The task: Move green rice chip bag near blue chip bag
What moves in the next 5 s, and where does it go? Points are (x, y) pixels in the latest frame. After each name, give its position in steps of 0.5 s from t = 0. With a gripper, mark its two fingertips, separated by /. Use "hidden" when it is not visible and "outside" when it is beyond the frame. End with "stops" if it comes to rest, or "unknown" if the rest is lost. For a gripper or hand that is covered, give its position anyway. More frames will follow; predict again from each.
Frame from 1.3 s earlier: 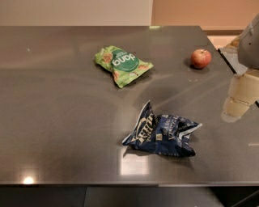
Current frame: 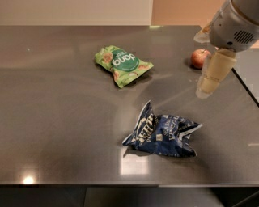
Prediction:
green rice chip bag: (123, 65) (123, 65) (123, 65) (123, 65) (123, 65) (123, 65) (123, 65) (123, 65) (123, 64) (125, 64) (133, 70)
robot gripper: (202, 95)/(196, 38) (173, 78)/(171, 30) (149, 69)/(152, 27) (133, 67)/(139, 29) (126, 70)/(135, 36) (120, 73)/(131, 42) (118, 75)/(128, 46) (116, 77)/(126, 51) (120, 74)/(126, 57) (128, 70)/(130, 63) (136, 69)/(138, 64)

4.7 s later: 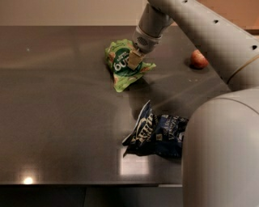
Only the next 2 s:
green rice chip bag: (127, 65) (136, 72) (146, 78) (151, 84) (156, 91)
blue chip bag: (162, 134) (162, 134) (162, 134) (169, 141) (175, 148)
robot gripper: (131, 69)/(133, 63) (140, 70)/(141, 65) (151, 74)/(152, 68) (157, 80)/(157, 73) (163, 86)/(161, 79)

